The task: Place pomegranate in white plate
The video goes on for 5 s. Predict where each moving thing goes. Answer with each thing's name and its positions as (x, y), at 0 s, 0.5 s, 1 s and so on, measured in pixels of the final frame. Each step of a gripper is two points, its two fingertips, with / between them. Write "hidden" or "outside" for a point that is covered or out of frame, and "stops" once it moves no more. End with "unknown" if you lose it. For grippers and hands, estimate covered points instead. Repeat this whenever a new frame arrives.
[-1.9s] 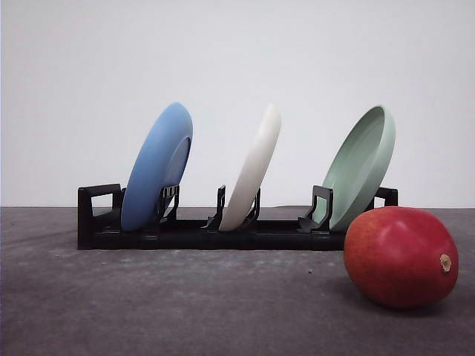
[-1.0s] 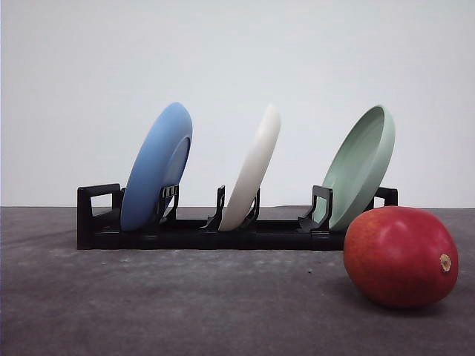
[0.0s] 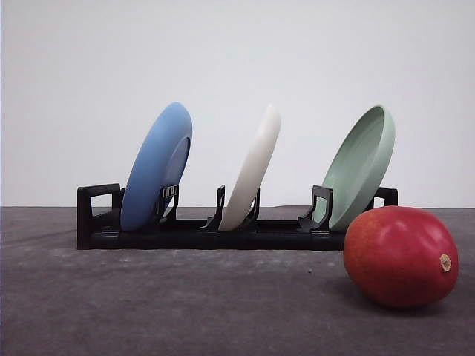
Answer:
white plate: (251, 168) (251, 168) (251, 168) (251, 168) (251, 168) (251, 168) (251, 168) (248, 160) (240, 117) (223, 85) (183, 127)
robot's left gripper: outside (28, 24)/(43, 15) (76, 10)/outside (187, 62)/(206, 56) (249, 128)/(272, 129) (267, 163)/(289, 166) (279, 157)/(281, 157) (278, 144)/(279, 143) (267, 70)/(268, 70) outside (204, 16)/(204, 15)
robot's right gripper: outside (473, 45)/outside (470, 44)/outside (466, 34)/outside stops

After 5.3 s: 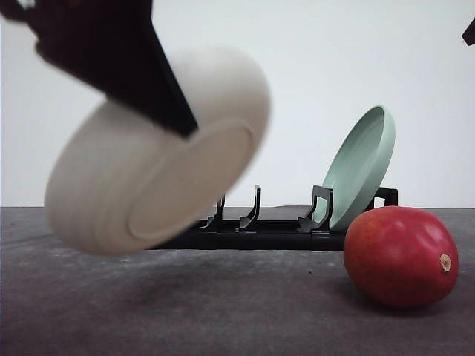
white plate: (158, 151) (197, 252) (199, 283) (197, 289) stops
red pomegranate: (401, 257) (401, 257) (401, 257) (401, 257) (401, 257) (401, 257) (401, 257) (401, 257) (408, 253) (369, 191) (280, 223)
robot's left gripper: (189, 123)/(189, 123) (188, 292)/(187, 294) (210, 282)/(206, 333) (203, 228)/(214, 245) (83, 119)/(107, 109) outside/(10, 72) outside/(7, 67) stops
robot's right gripper: (466, 34)/outside (466, 34)/outside (466, 34)/outside (466, 34)/outside (466, 35)/outside (444, 59)/outside (365, 155)/(434, 190) (348, 231)/(420, 253) (351, 255)/(408, 272) (310, 184)/(360, 203) (172, 209)/(224, 227)

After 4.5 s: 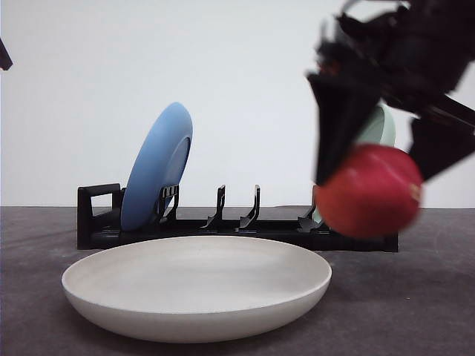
red pomegranate: (369, 191) (280, 223) (208, 248) (203, 247) stops
robot's left gripper: outside/(6, 67) outside/(7, 67) outside/(7, 67) outside/(7, 67) outside/(7, 67) outside/(6, 67) outside outside outside outside outside
robot's right gripper: (327, 197)/(378, 213) (186, 200)/(237, 218) (158, 245)/(212, 259) (155, 186)/(215, 203) (281, 153)/(329, 174) (390, 150)/(441, 170) (419, 160)/(422, 161) stops

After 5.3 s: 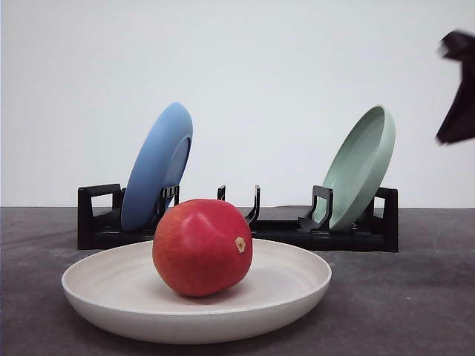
robot's right gripper: (441, 139)/(444, 139) outside outside stops

